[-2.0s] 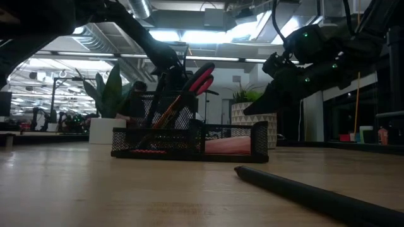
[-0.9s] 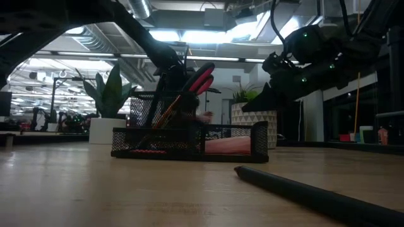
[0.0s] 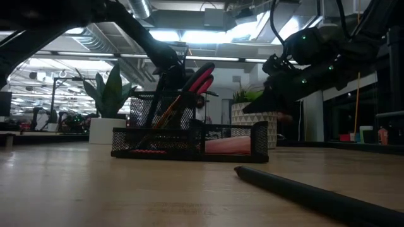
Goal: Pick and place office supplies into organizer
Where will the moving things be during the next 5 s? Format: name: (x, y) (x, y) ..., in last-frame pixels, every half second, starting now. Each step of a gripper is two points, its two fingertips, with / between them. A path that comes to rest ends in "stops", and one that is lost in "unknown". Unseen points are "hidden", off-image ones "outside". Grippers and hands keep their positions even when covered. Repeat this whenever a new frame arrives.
robot's left gripper: (173, 134)/(172, 135) (168, 135)/(168, 135) (168, 139)/(167, 140) (164, 145)/(163, 147) (163, 149)/(162, 150) stops
robot's right gripper: (242, 110)/(242, 110) (243, 111)/(243, 111) (244, 113)/(244, 113) (244, 113)/(244, 113) (244, 114)/(244, 114) (245, 115)/(245, 115) stops

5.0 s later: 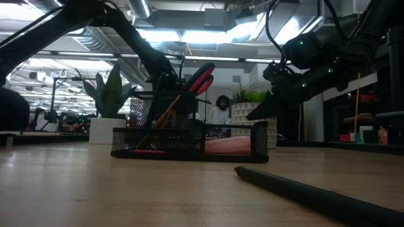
orange pencil: hidden hidden hidden hidden (181, 84) (179, 72) (176, 51) (178, 52) (181, 57) (184, 63) (176, 85)
robot's left gripper: (161, 150)/(161, 150) (163, 148)/(163, 148) (165, 143)/(165, 143) (165, 141)/(165, 141) (177, 102)/(176, 102) (179, 72)/(178, 71) (177, 52)/(177, 52) (171, 30)/(170, 30) (184, 33)/(184, 32) (193, 58)/(193, 57) (174, 67)/(174, 66)
robot's right gripper: (246, 117)/(246, 117) (246, 117)/(246, 117) (246, 118)/(246, 118) (246, 118)/(246, 118) (246, 117)/(246, 117) (247, 117)/(247, 117) (247, 117)/(247, 117) (246, 116)/(246, 116) (242, 109)/(242, 109) stops

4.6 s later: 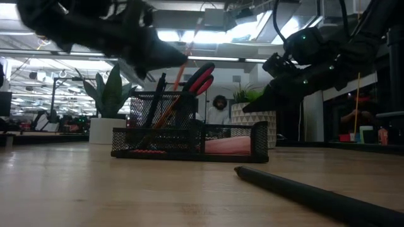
orange pencil: (184, 64) (174, 90) (164, 116) (162, 121) stops
robot's left gripper: (188, 61)/(188, 60) (173, 70)/(173, 69) (173, 73)/(174, 69) (176, 71)/(177, 68) (193, 63)/(195, 61) (184, 73)/(184, 72) (191, 90)/(189, 90) (195, 108)/(192, 110) (200, 107)/(195, 110) (200, 123)/(191, 128) (198, 129)/(188, 133)

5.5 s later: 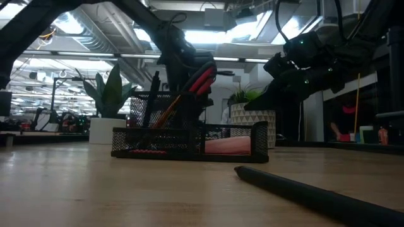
robot's left gripper: (193, 134)/(182, 137) (198, 143)/(186, 146) (194, 144)/(182, 146) (184, 148)/(173, 146) (184, 150)/(173, 149) (180, 151)/(177, 151) (180, 145)/(179, 146) (175, 137)/(175, 137) (186, 136)/(183, 136) (181, 141)/(172, 142) (181, 148)/(172, 149)

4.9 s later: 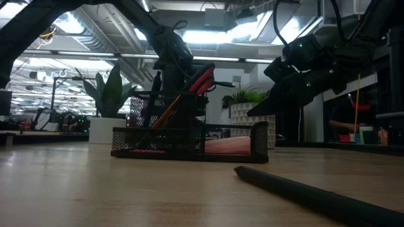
pink eraser: hidden hidden hidden hidden hidden hidden (163, 47) (157, 28) (169, 76) (170, 103) (168, 117)
robot's left gripper: (183, 146)/(173, 148) (182, 150)/(171, 151) (178, 151)/(172, 151) (177, 149)/(172, 149) (181, 117)/(178, 118) (167, 74)/(164, 74) (153, 49)/(149, 47) (137, 20)/(130, 17) (163, 76)/(159, 75) (163, 108)/(160, 109) (163, 108)/(161, 109)

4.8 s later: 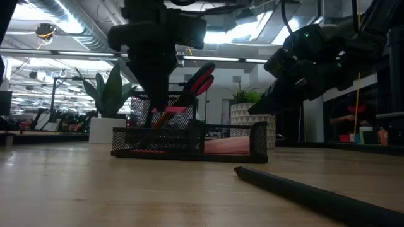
pink eraser: (170, 110) (164, 127) (159, 145) (158, 149) stops
robot's left gripper: (162, 108)/(160, 109) (162, 108)/(160, 109) (161, 72)/(158, 70) (153, 4)/(152, 3) (145, 30)/(145, 30) (133, 26)/(133, 26) (125, 35)/(125, 35) (110, 30)/(110, 30) (112, 53)/(112, 53) (113, 63)/(113, 63) (113, 64)/(113, 64)
robot's right gripper: (247, 109)/(247, 109) (248, 110)/(248, 110) (247, 108)/(246, 108) (245, 103)/(244, 104) (239, 91)/(239, 91) (227, 85)/(227, 85) (234, 21)/(234, 21) (253, 1)/(253, 1) (239, 5)/(239, 5) (243, 44)/(243, 44) (271, 77)/(273, 80)

